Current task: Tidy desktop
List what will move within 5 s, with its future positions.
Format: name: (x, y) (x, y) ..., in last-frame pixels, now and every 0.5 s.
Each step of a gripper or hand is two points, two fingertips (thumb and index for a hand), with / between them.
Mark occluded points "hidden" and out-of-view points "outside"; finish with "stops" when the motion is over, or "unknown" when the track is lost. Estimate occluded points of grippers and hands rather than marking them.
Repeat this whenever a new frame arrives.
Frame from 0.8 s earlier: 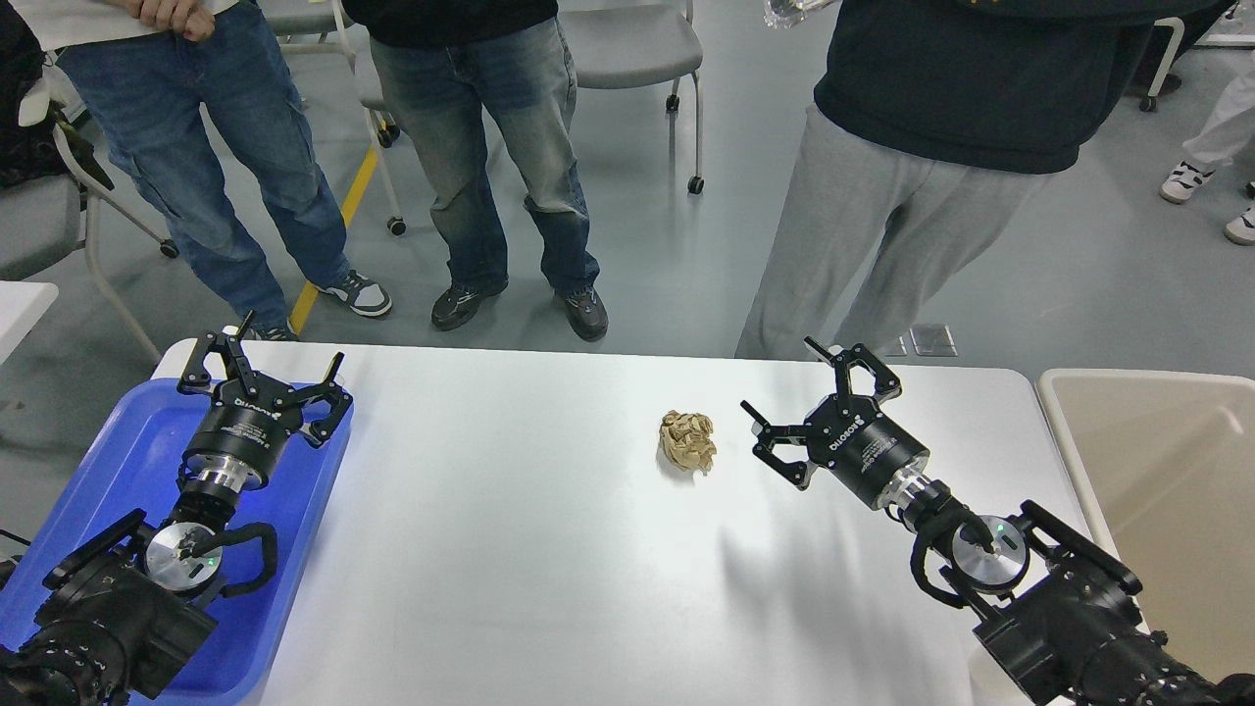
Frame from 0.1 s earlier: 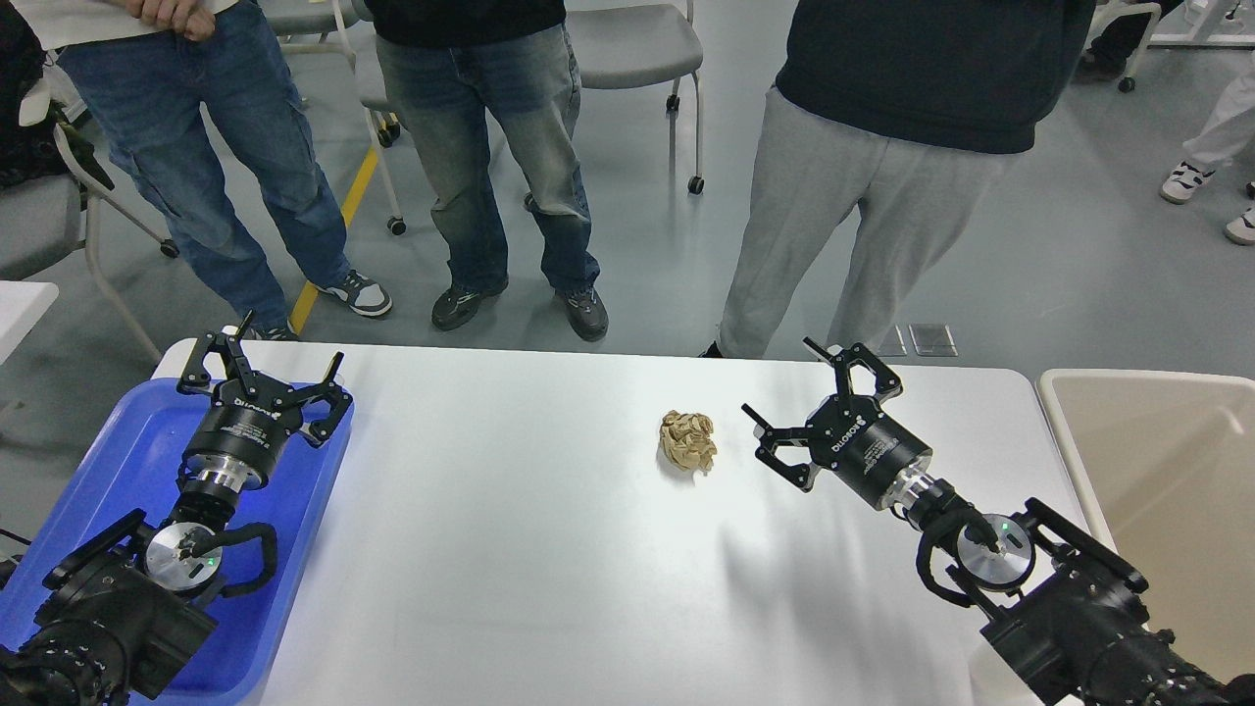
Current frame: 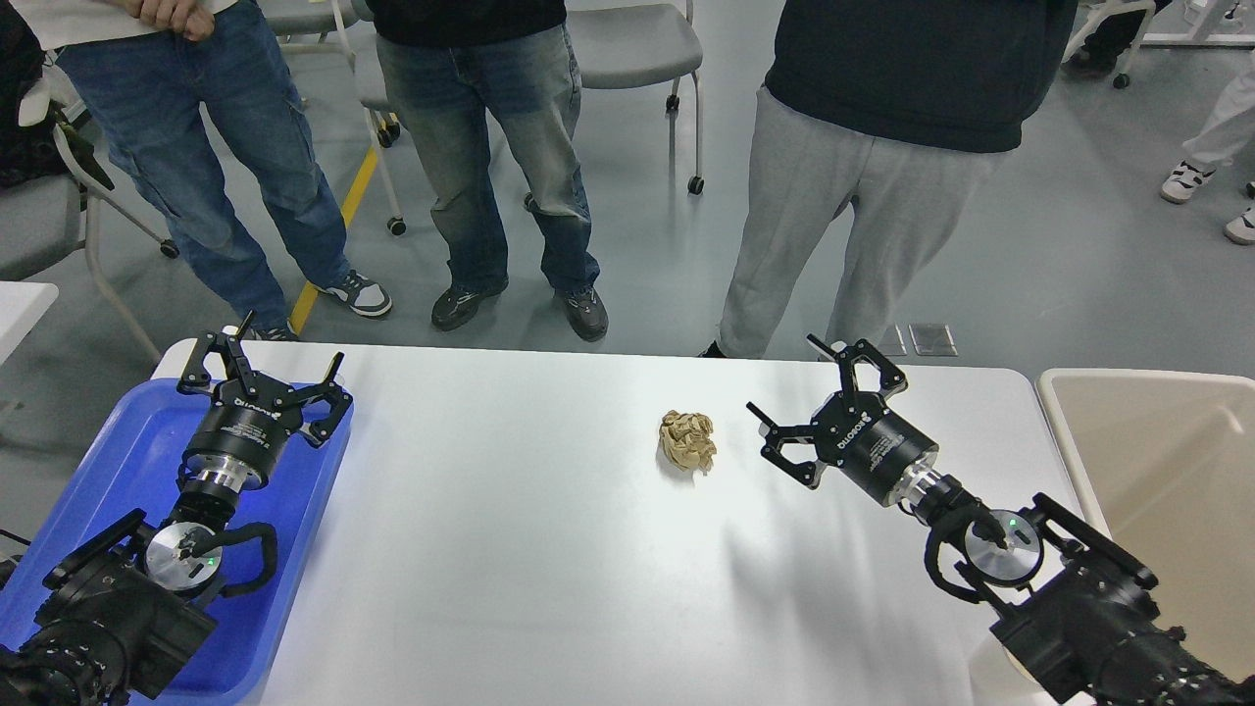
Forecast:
white paper cup: (1026, 657) (1026, 657) (1026, 657) (1026, 657) (1026, 657) (1026, 657) (1026, 657) (1029, 658) (1052, 655) (1118, 595) (1205, 505)
robot's right gripper: (791, 318)/(740, 381) (886, 243)/(853, 324) (999, 229)/(1001, 314) (1079, 369)/(1139, 428) (1071, 512)/(1156, 543) (1051, 592)/(1138, 605) (1024, 612)/(1107, 624) (1030, 625)/(1057, 628) (1048, 627)/(1048, 627) (1100, 585)/(1100, 585) (1204, 474)/(1204, 474)

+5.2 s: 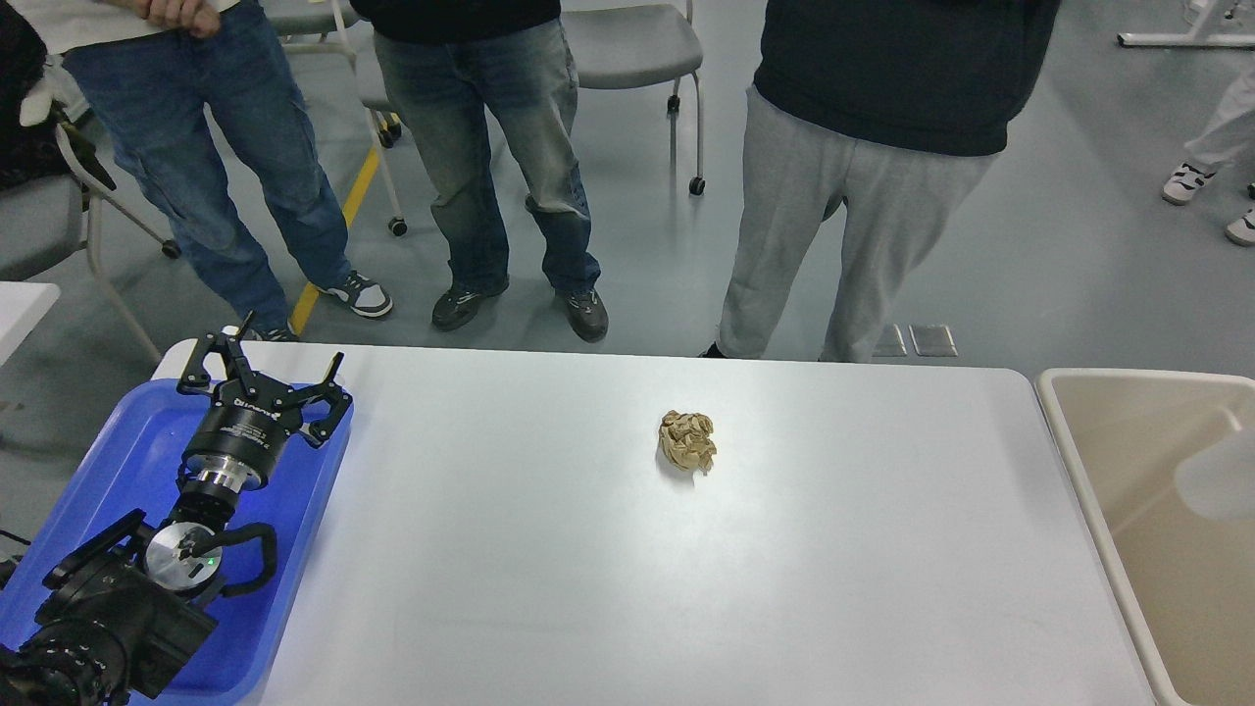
white paper cup: (1235, 473) hidden hidden hidden (1224, 506) hidden hidden hidden hidden hidden hidden
hand on the left: (204, 6)/(188, 27) (202, 6)/(188, 27) (204, 6)/(196, 30) (207, 6)/(197, 33) (212, 8)/(204, 38) (216, 8)/(206, 45) (81, 40)/(100, 52) (54, 47)/(54, 69) (29, 45)/(25, 76) outside (69, 51)/(65, 73)
hand on the right: (210, 16)/(200, 37) (207, 16)/(197, 36) (208, 16)/(200, 39) (210, 16)/(200, 39) (216, 15)/(213, 41) (221, 12)/(221, 37) (259, 14)/(273, 20) outside outside outside outside
robot's right gripper: (1253, 442)/(1253, 442) outside outside outside (1243, 474)/(1218, 520) (1248, 462)/(1212, 533) outside/(1226, 416) (1126, 139)/(1057, 219) (940, 108)/(874, 194) (828, 183)/(766, 256) (791, 262)/(733, 325)

